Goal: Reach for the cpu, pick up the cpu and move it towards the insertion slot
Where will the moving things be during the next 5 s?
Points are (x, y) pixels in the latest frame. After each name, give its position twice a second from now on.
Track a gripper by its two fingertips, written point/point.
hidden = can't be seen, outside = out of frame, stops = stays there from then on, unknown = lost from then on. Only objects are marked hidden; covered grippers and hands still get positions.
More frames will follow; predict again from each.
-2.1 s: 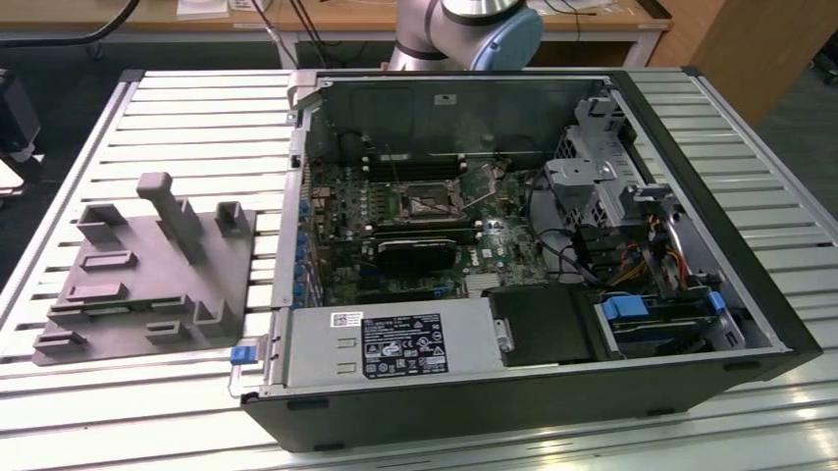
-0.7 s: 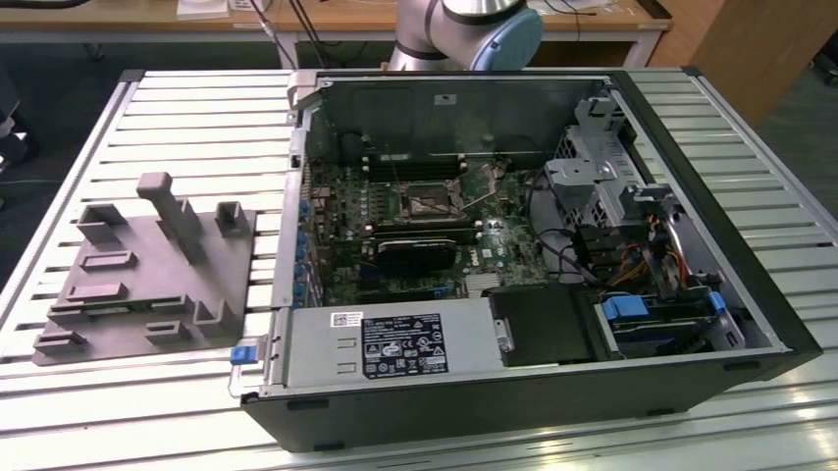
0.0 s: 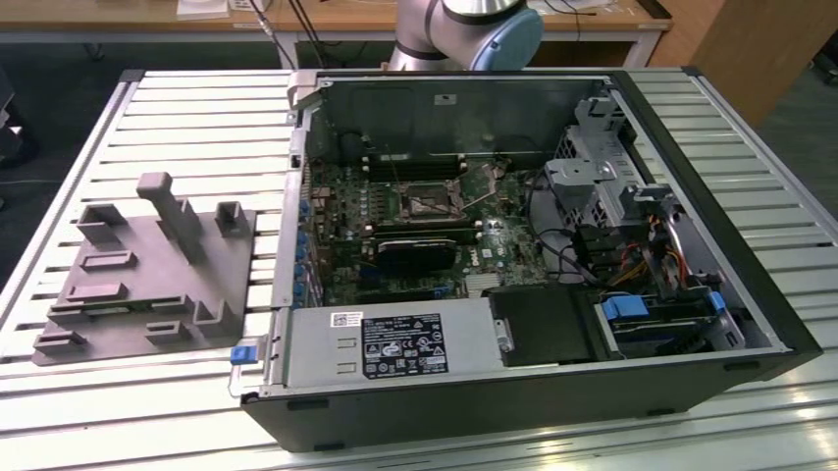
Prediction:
silver square CPU: hidden hidden (0, 150) (2, 148) (5, 145) (20, 145) (34, 145) (48, 144) (62, 144) (77, 143) (92, 143)
gripper: (23, 151)/outside (24, 150)/outside (33, 150)/outside (44, 150)/outside (57, 150)/(3, 154) (70, 149)/(17, 154) (84, 149)/(31, 153) (98, 148)/(45, 153) (113, 148)/(60, 152) (127, 147)/(75, 152) (141, 147)/(89, 151)

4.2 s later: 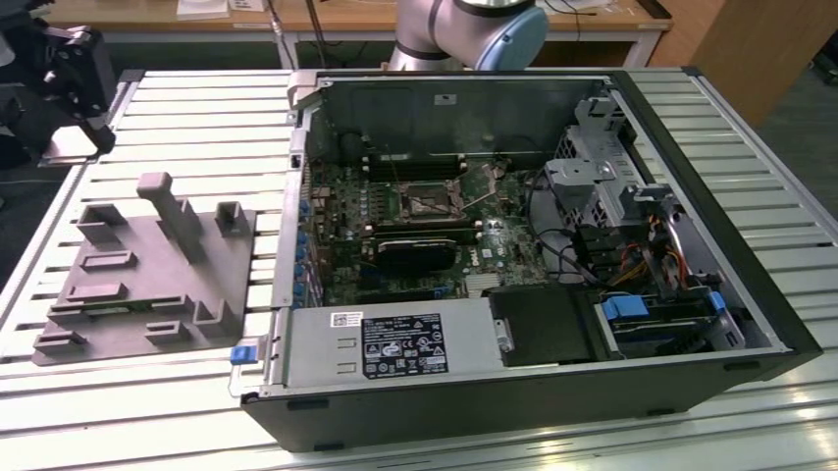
silver square CPU: (68, 144) (83, 143) (98, 142) (113, 141) (128, 140) (144, 140) (161, 140) (178, 140) (196, 140) (212, 140) (229, 139)
gripper: (119, 147)/(66, 152) (133, 147)/(81, 151) (147, 147)/(96, 151) (162, 146)/(111, 150) (177, 146)/(126, 150) (191, 145)/(141, 149) (206, 145)/(156, 149) (221, 144)/(171, 148) (234, 144)/(185, 148) (253, 143)/(203, 147) (268, 142)/(219, 147)

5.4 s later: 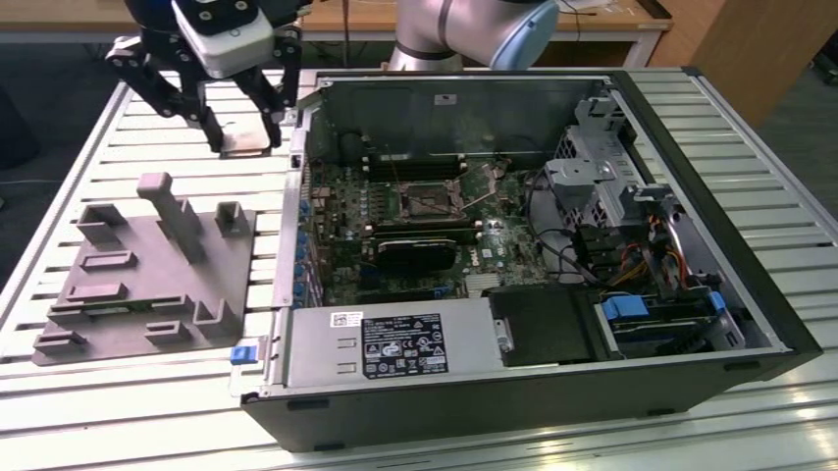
silver square CPU: (244, 139) (261, 138) (278, 137) (294, 136) (310, 135) (327, 134) (343, 133) (359, 133) (377, 133) (396, 132) (408, 135)
gripper: (281, 142)/(233, 146) (297, 141)/(249, 146) (313, 141)/(265, 145) (328, 140)/(280, 145) (343, 140)/(296, 144) (358, 139)/(311, 143) (374, 139)/(327, 143) (389, 138)/(343, 142) (405, 138)/(359, 142) (424, 137)/(378, 141) (436, 139)/(391, 143)

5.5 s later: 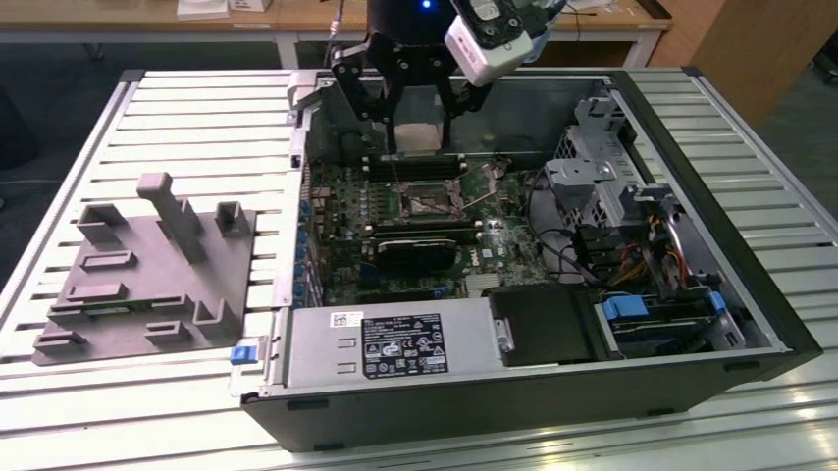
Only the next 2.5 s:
silver square CPU: (418, 139) (429, 142) (439, 144) (443, 138) (447, 132) (451, 127)
gripper: (446, 144)/(402, 148) (456, 149)/(413, 152) (464, 149)/(422, 152) (467, 145)/(426, 148) (471, 140)/(430, 143) (476, 130)/(436, 132)

